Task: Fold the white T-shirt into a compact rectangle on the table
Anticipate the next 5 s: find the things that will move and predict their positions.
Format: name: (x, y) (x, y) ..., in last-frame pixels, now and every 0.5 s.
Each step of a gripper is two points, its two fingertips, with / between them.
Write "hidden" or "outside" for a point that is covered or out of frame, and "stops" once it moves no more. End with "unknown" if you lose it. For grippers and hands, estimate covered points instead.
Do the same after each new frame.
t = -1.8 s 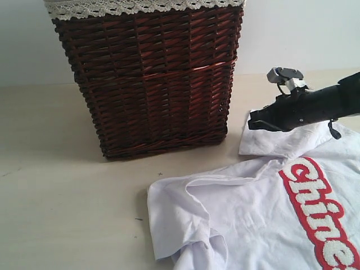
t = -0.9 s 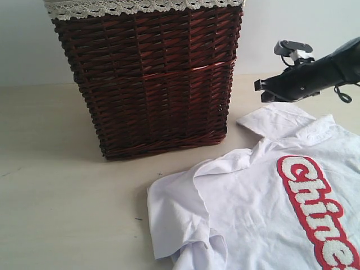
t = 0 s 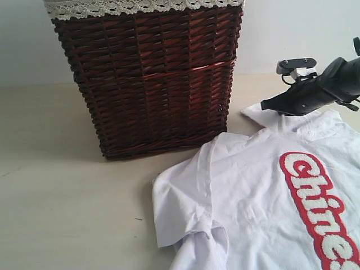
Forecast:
robot's left gripper: outside outside outside outside outside outside outside (12, 202)/(12, 202) (108, 174)/(111, 177) (189, 210)/(184, 257) (208, 197)/(213, 237)
robot's right gripper: (281, 109)/(281, 109) (317, 12)/(317, 12) outside outside outside outside stops

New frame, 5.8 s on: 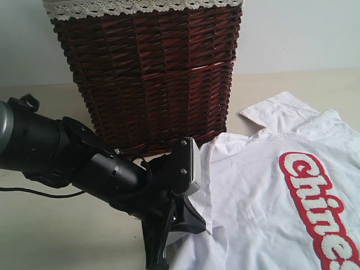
white T-shirt with red lettering: (276, 196) (246, 196) (223, 198) (226, 201) (226, 201) (226, 201) (225, 201) (223, 199) stops
dark wicker basket with lace trim: (153, 76) (153, 76) (153, 76) (152, 74) (158, 67) (157, 65) stops
robot's left gripper: (206, 229)/(206, 230) (133, 131)/(133, 131) (74, 126)/(77, 130) (108, 135)/(121, 148) (149, 116)/(149, 116) (151, 106)/(151, 106) (136, 173)/(136, 173) (109, 187)/(109, 187) (104, 160)/(106, 164) (133, 230)/(129, 240) outside

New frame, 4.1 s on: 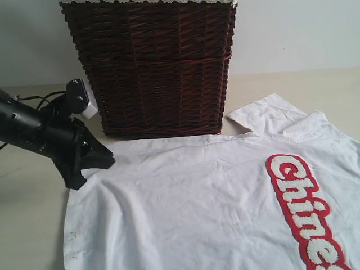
robot's left gripper: (114, 160)/(116, 167) (125, 250)/(120, 261) outside outside outside outside outside outside outside outside outside

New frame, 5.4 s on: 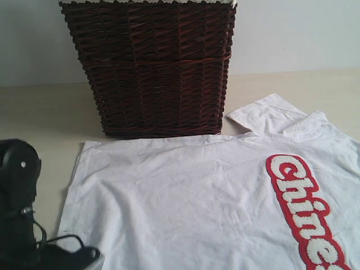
robot's left gripper: outside outside (87, 261)/(86, 265) (84, 221)/outside (84, 221)/outside (85, 221)/outside (80, 220)/outside (78, 231)/outside stops

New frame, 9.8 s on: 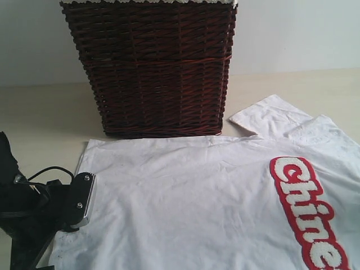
white T-shirt with red lettering: (222, 200) (222, 200) (222, 200) (223, 200) (223, 200) (223, 200) (223, 200) (223, 200) (224, 200) (224, 199) (215, 204)
robot's left gripper: (79, 231)/outside (79, 231)/outside (79, 231)/outside (79, 231)/outside (79, 231)/outside (81, 231)/outside (81, 230)/outside (80, 231)/outside (80, 234)/outside (83, 233)/(84, 251) (58, 236)/(58, 240)

